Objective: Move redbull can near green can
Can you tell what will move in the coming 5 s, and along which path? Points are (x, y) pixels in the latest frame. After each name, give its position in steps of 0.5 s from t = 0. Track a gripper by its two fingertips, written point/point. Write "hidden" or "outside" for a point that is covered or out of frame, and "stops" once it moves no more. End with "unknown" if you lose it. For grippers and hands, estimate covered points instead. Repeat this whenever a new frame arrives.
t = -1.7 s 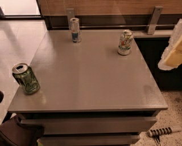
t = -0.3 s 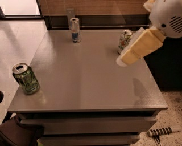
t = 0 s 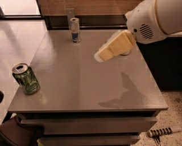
white robot gripper with yellow fingers: (98, 58)/(127, 15) (86, 39)/(117, 8) (81, 23)/(114, 3) (80, 16)/(111, 2) (76, 22)/(104, 10) (72, 27)/(98, 16) (68, 29)/(93, 19) (64, 31)/(88, 22) (63, 33)/(86, 23) (62, 34)/(84, 24) (62, 32)/(78, 25)

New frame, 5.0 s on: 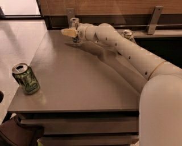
slim silver and blue Red Bull can: (75, 30) (74, 31) (73, 31) (73, 30) (72, 29) (72, 27) (71, 32) (67, 42) (62, 56) (58, 66) (57, 68)
white robot gripper with yellow fingers: (62, 32)/(78, 25) (65, 30)/(74, 26) (66, 29)/(73, 25) (65, 28)/(72, 24) (65, 27)/(72, 23) (63, 26)/(72, 21) (61, 30)/(71, 24) (57, 41)/(68, 34) (51, 55)/(63, 47) (48, 64)/(60, 56) (46, 67)/(59, 59)

